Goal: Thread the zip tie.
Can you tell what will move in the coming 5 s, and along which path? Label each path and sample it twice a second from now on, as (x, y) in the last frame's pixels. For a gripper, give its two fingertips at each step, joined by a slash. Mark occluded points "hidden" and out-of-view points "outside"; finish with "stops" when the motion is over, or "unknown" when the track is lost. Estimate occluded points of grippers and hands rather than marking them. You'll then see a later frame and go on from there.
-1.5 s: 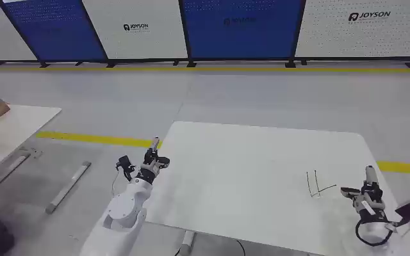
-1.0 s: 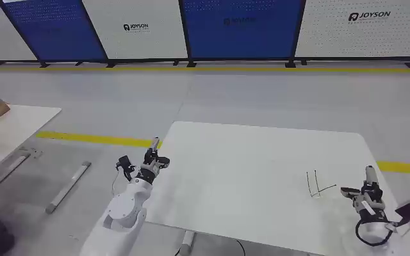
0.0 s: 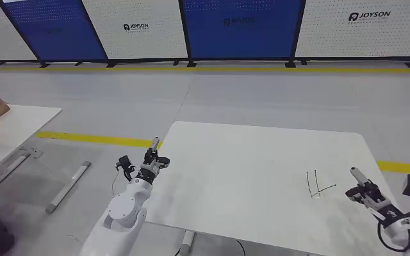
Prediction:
robot's right gripper: (353, 169)/(350, 189) (353, 169)/(350, 189) (342, 168)/(343, 191) (338, 166)/(339, 187) (347, 167)/(352, 186) (337, 172)/(346, 192) (332, 178)/(341, 192) (334, 185)/(348, 197) (332, 180)/(343, 195) (324, 173)/(340, 191) (323, 172)/(338, 191)

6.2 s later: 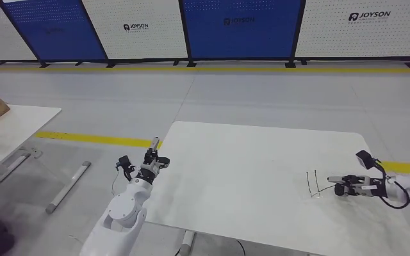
black zip tie: (324, 189) (324, 189) (324, 189) (322, 189) (324, 182) (326, 173) (318, 160) (315, 158) (297, 157) (279, 156) (277, 156)
robot's left gripper: (165, 157)/(157, 136) (165, 157)/(157, 136) (165, 157)/(157, 136) (165, 157)/(157, 136) (165, 157)/(157, 136) (165, 157)/(157, 136) (165, 157)/(157, 136) (165, 157)/(157, 136) (165, 157)/(157, 136) (166, 154)/(158, 133) (195, 164)/(198, 143)
robot's right gripper: (328, 178)/(336, 190) (330, 180)/(335, 188) (330, 181)/(334, 187) (331, 183)/(331, 184) (333, 178)/(333, 178) (338, 165)/(338, 165) (332, 153)/(332, 153) (327, 154)/(327, 154) (296, 151)/(296, 151) (289, 153)/(289, 153) (289, 153)/(289, 153)

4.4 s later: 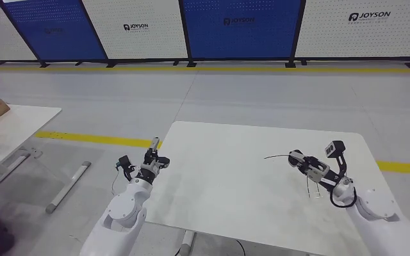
black zip tie: (279, 156) (279, 156) (270, 160) (257, 164) (252, 161) (247, 164) (247, 164) (247, 164) (246, 167) stops
robot's left gripper: (165, 157)/(157, 136) (194, 163)/(196, 142) (199, 167)/(203, 147) (218, 177)/(229, 160) (226, 179)/(233, 157) (231, 178)/(236, 156) (241, 179)/(245, 152) (248, 178)/(253, 153) (245, 173)/(249, 148) (242, 172)/(247, 147) (244, 170)/(248, 152)
robot's right gripper: (289, 153)/(289, 153) (289, 153)/(289, 153) (280, 157)/(280, 157) (265, 160)/(265, 160) (259, 160)/(259, 160) (257, 162)/(257, 162) (257, 162)/(257, 162) (257, 162)/(257, 162) (256, 163)/(256, 163) stops

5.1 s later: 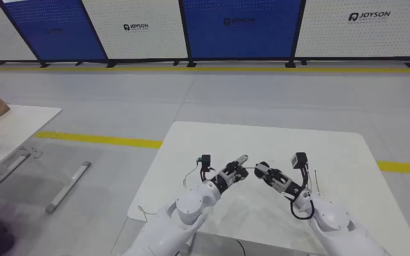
robot's left gripper: (244, 168)/(247, 153) (247, 162)/(247, 161) (245, 170)/(248, 156) (244, 176)/(247, 154) (245, 174)/(248, 154) (251, 164)/(251, 163) (251, 163)/(251, 163) (249, 167)/(251, 157) (250, 164)/(251, 159) stops

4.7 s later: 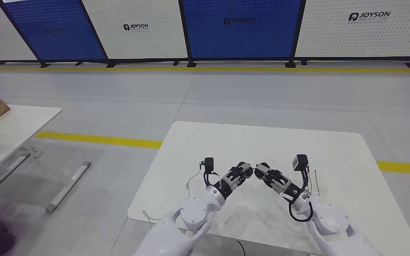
black zip tie: (245, 168) (245, 168) (245, 168) (245, 168) (241, 168) (231, 166) (230, 166) (232, 172) (230, 166) (228, 165) (226, 168)
robot's left gripper: (251, 163)/(251, 162) (249, 169)/(252, 158) (250, 163)/(250, 163) (250, 163)/(250, 163) (247, 161)/(247, 161) (237, 161)/(237, 161) (236, 161)/(236, 161) (238, 168)/(238, 167) (236, 159)/(236, 159) (232, 160)/(232, 160) (231, 164)/(231, 164)
robot's right gripper: (256, 165)/(256, 166) (256, 165)/(256, 166) (256, 165)/(256, 166) (256, 166)/(256, 166) (265, 159)/(259, 174) (281, 161)/(264, 181) (282, 167)/(274, 185) (289, 182)/(285, 200) stops

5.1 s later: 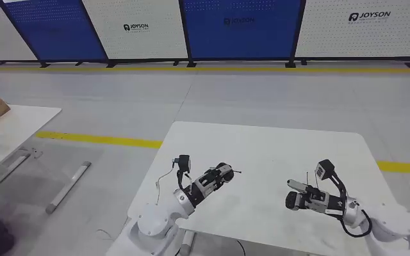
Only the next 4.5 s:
black zip tie: (225, 169) (225, 168) (224, 163) (221, 163) (219, 164) (217, 164) (217, 156) (224, 162) (232, 172) (236, 178)
robot's left gripper: (232, 164)/(232, 164) (231, 164)/(231, 163) (230, 157)/(230, 157) (228, 157)/(228, 157) (230, 160)/(230, 160) (223, 161)/(223, 160) (224, 150)/(224, 150) (225, 160)/(225, 160) (240, 172)/(240, 172) (243, 174)/(243, 174)
robot's right gripper: (289, 182)/(285, 200) (289, 182)/(285, 200) (289, 182)/(285, 200) (289, 182)/(285, 200) (289, 182)/(285, 200) (289, 182)/(285, 200) (289, 182)/(285, 200) (289, 182)/(285, 200) (289, 182)/(285, 200) (293, 181)/(293, 193)

